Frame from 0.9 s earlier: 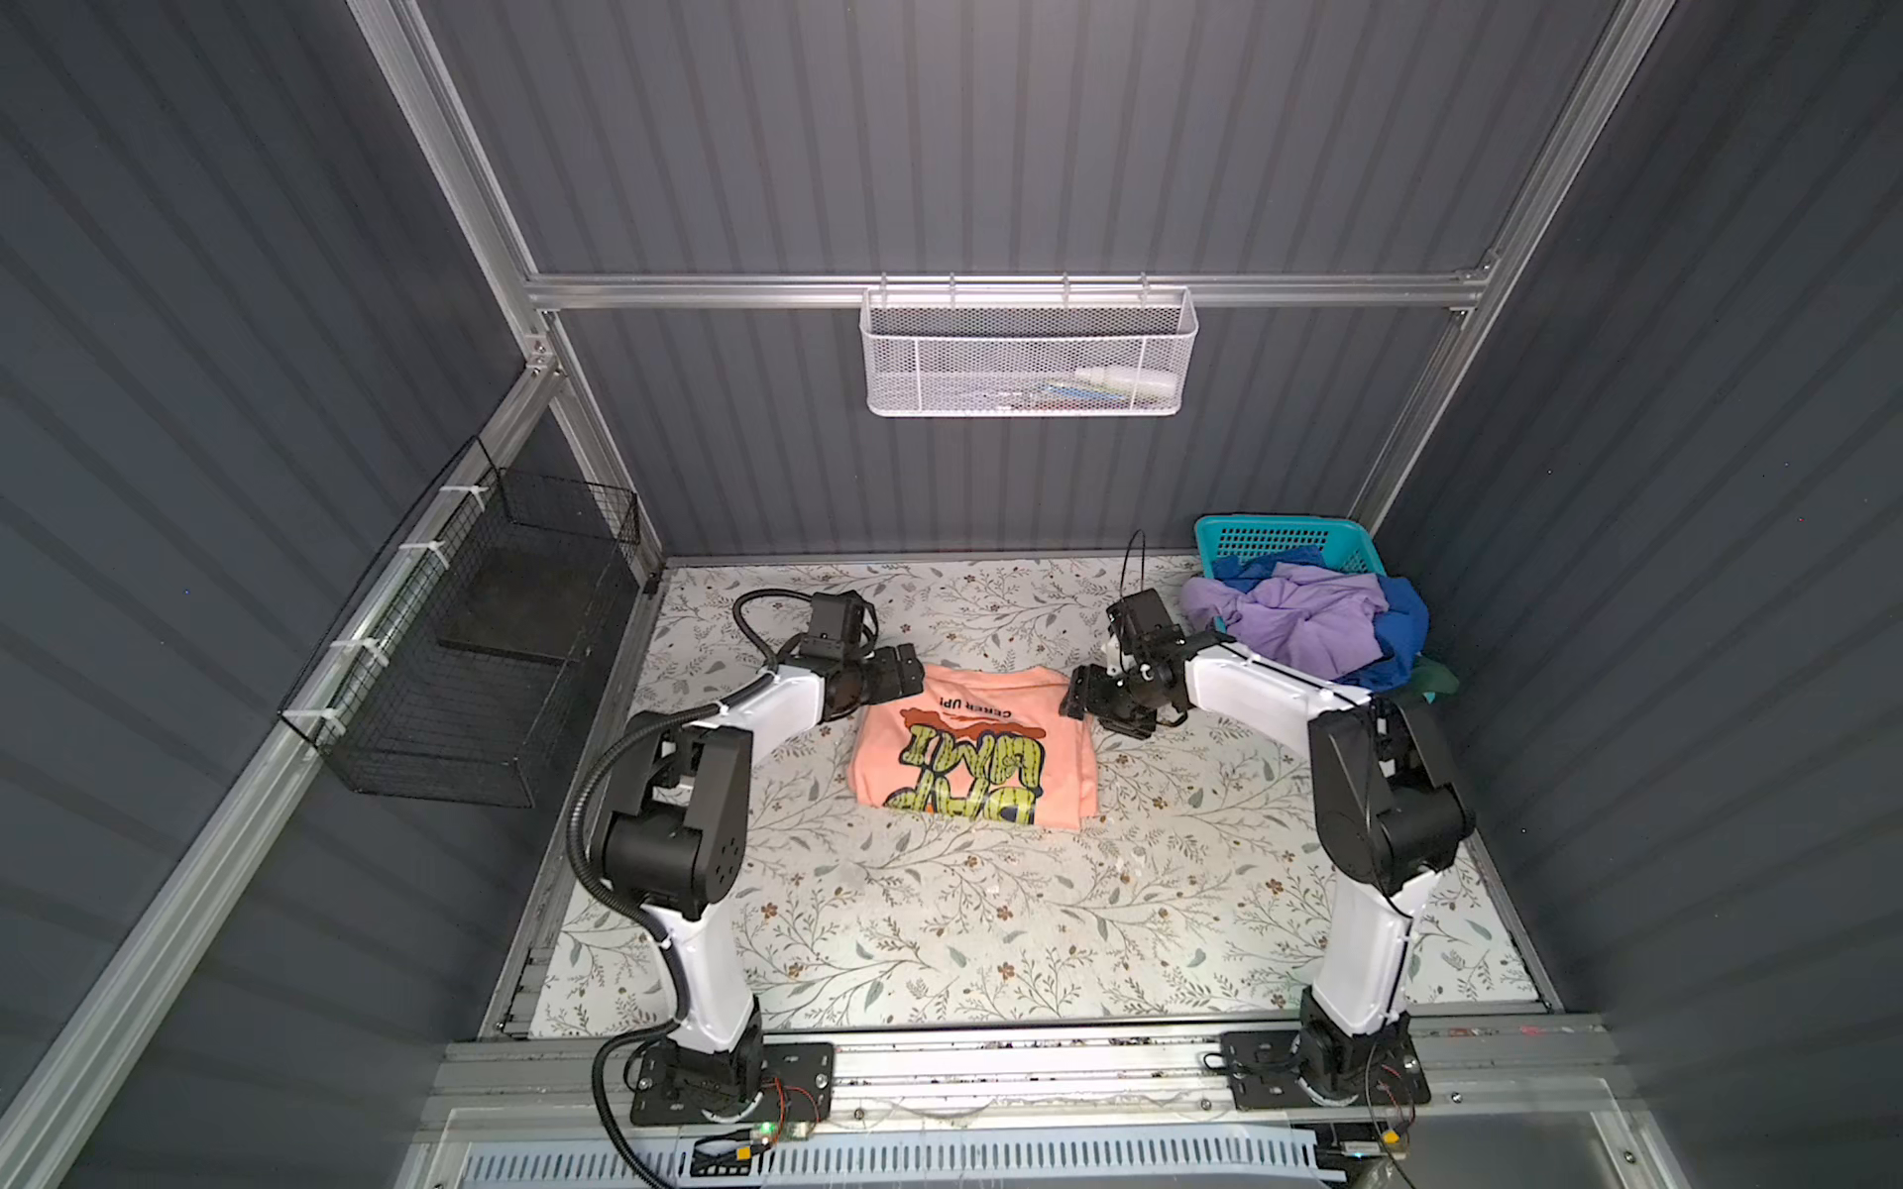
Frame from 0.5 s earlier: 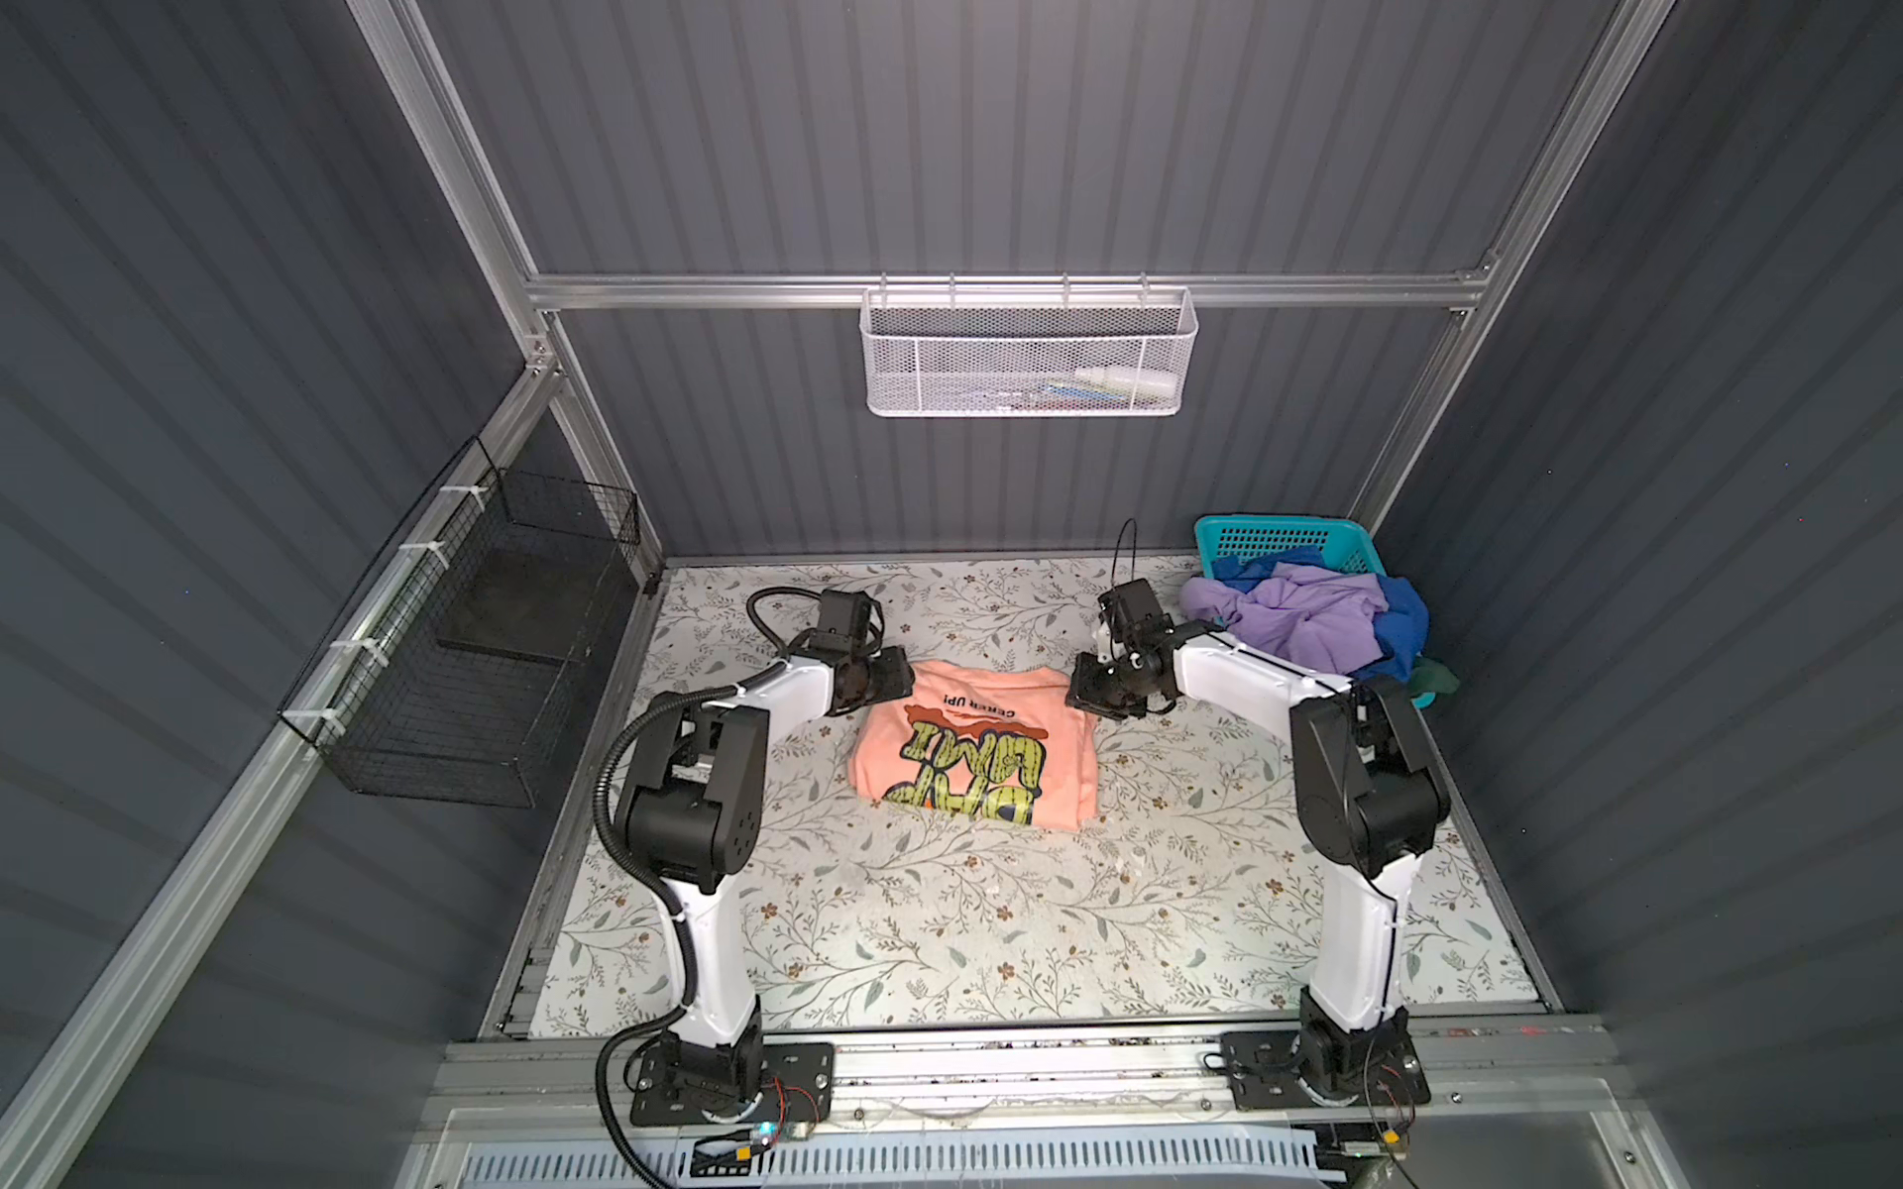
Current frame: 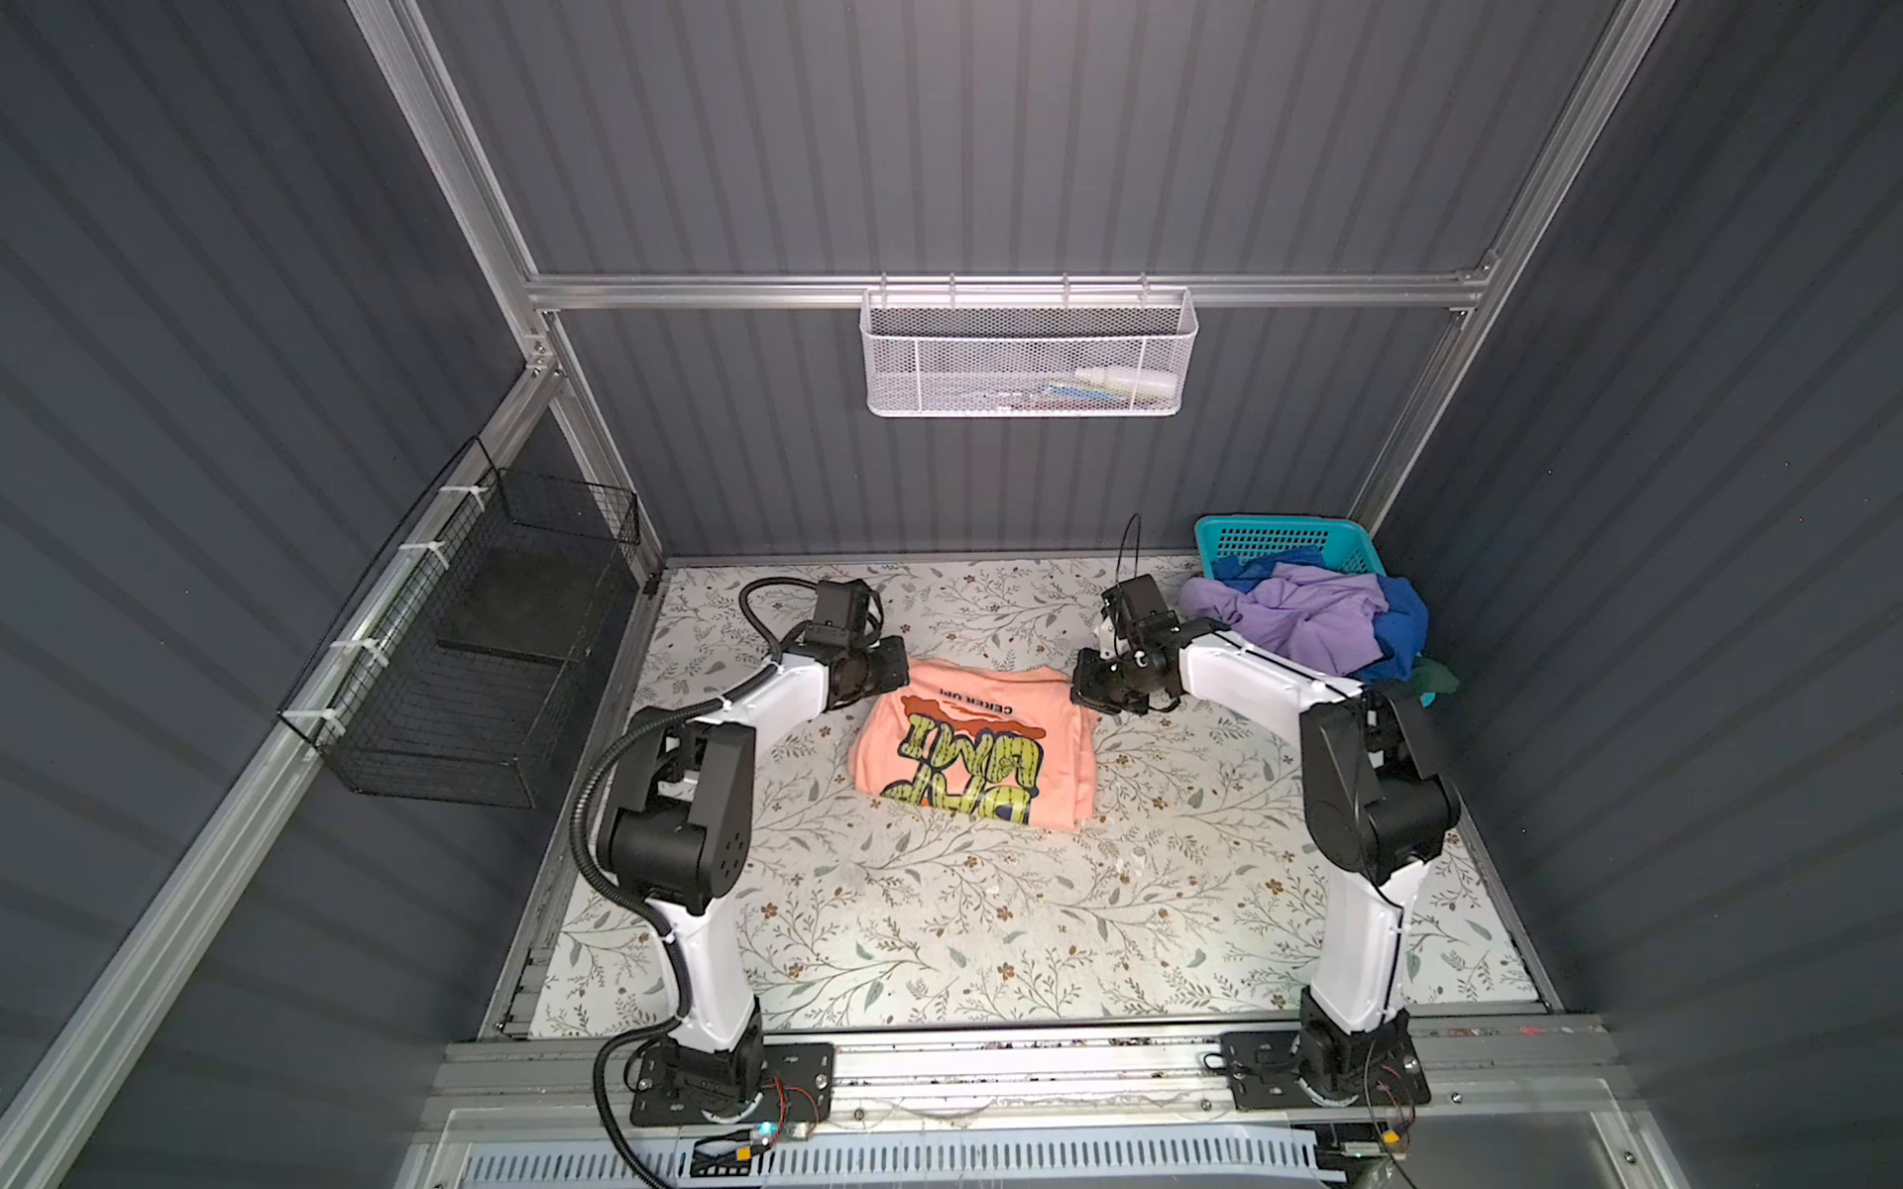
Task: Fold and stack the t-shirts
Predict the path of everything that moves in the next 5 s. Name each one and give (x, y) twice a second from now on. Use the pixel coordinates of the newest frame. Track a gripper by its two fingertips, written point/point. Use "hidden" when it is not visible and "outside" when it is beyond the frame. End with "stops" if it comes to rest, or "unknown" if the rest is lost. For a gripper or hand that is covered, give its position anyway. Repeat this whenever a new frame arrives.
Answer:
peach graphic t-shirt: (975, 746) (977, 720) (985, 711) (987, 712) (990, 713) (965, 698) (915, 673) (837, 637) (792, 623) stops
robot's left gripper: (896, 668)/(898, 667) (891, 639)/(893, 639) (873, 619)/(916, 609) (855, 631)/(917, 621) (880, 680)/(921, 670) (911, 659)/(914, 658) (798, 636)/(801, 635) (743, 593)/(746, 593) (703, 595)/(705, 595) (655, 584)/(717, 589) (691, 604)/(755, 610)
robot's right gripper: (1071, 698)/(1073, 699) (1086, 675)/(1087, 675) (1089, 655)/(1091, 656) (1082, 646)/(1141, 669) (1101, 626)/(1155, 654) (1117, 661)/(1173, 690) (1147, 710)/(1208, 736) (1157, 727)/(1222, 749) stops

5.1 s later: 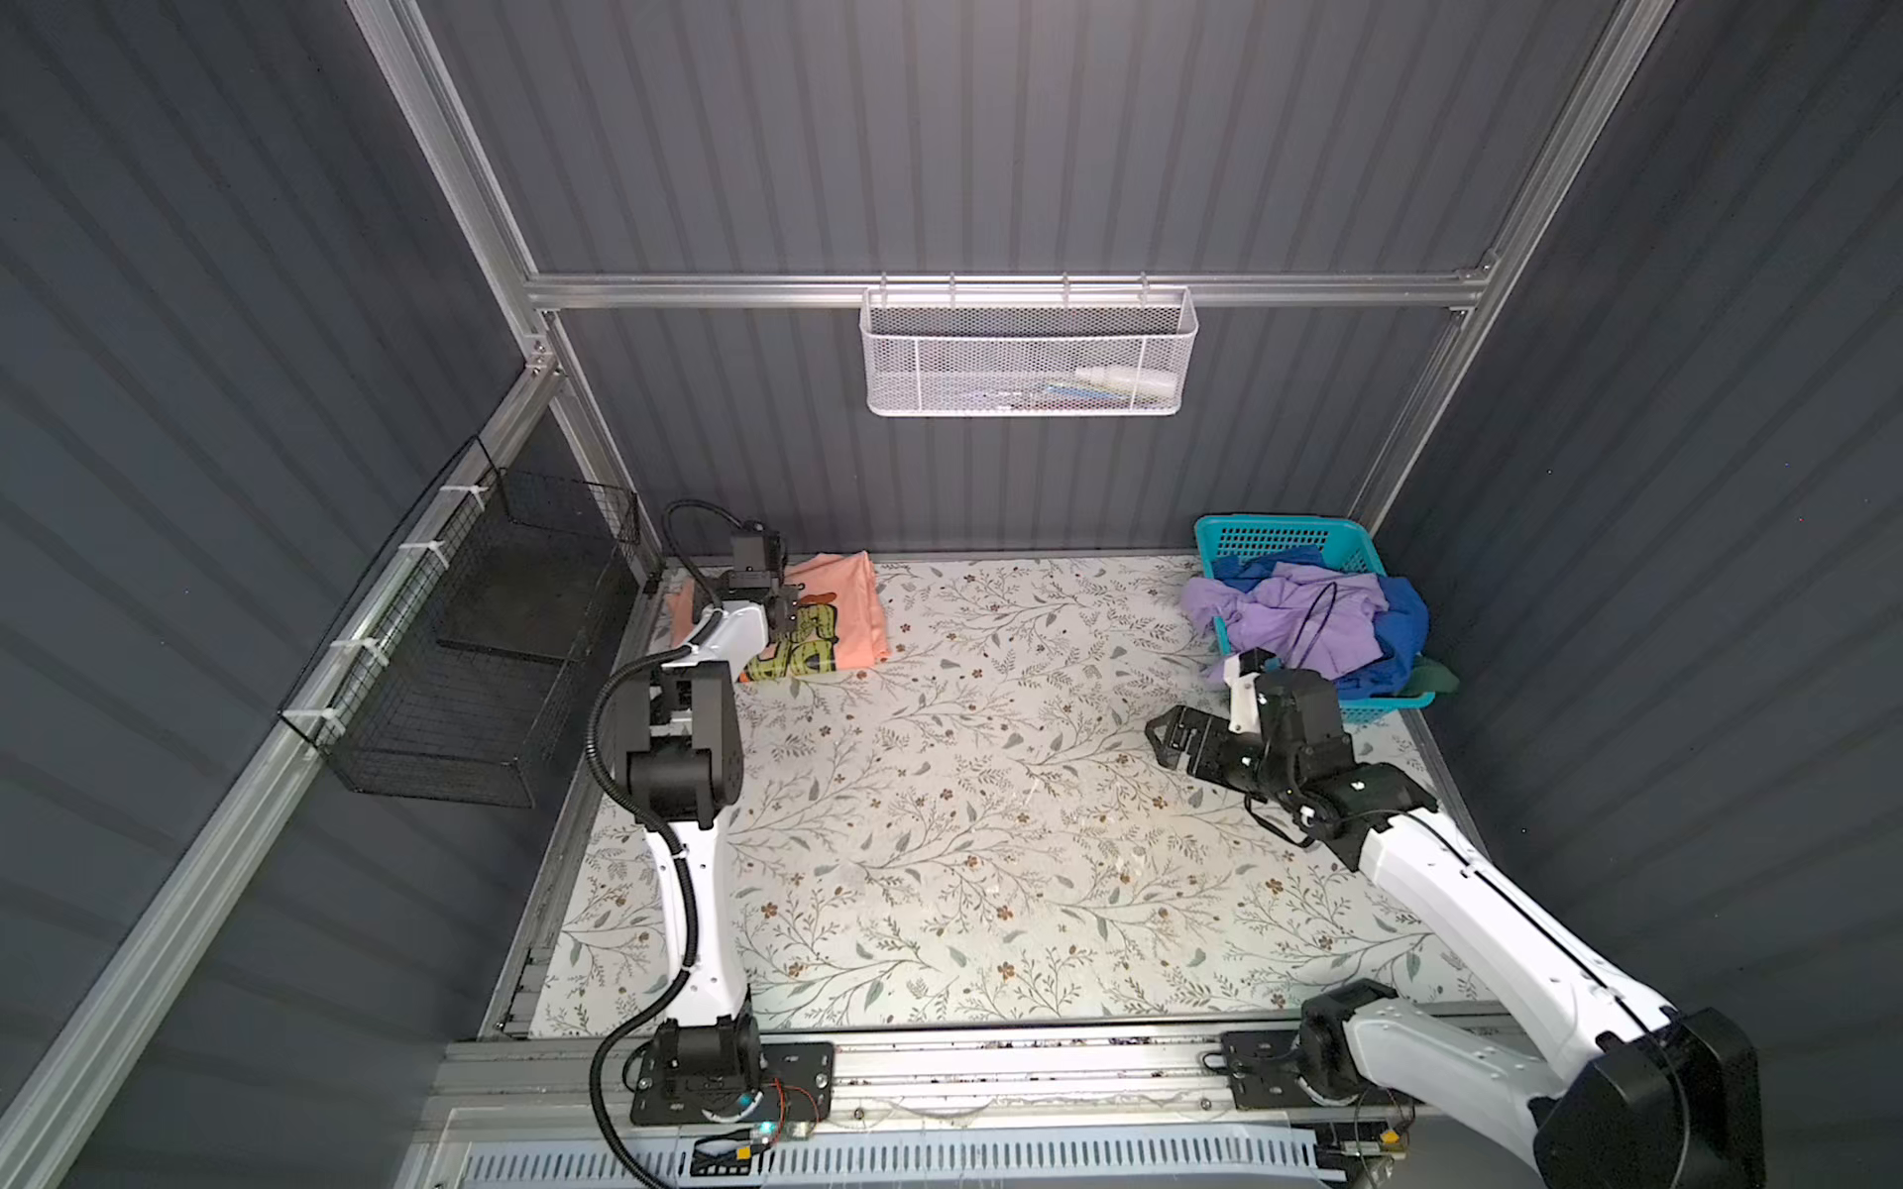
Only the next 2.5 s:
robot's left gripper: (709, 599)/(773, 604) (751, 628)/(821, 617) (719, 713)/(792, 697) (727, 731)/(798, 721) stops
robot's right gripper: (1147, 729)/(1209, 749) (1167, 720)/(1232, 739) (1208, 713)/(1279, 731) (1257, 721)/(1338, 743) (1261, 727)/(1341, 747) (1262, 686)/(1336, 701)

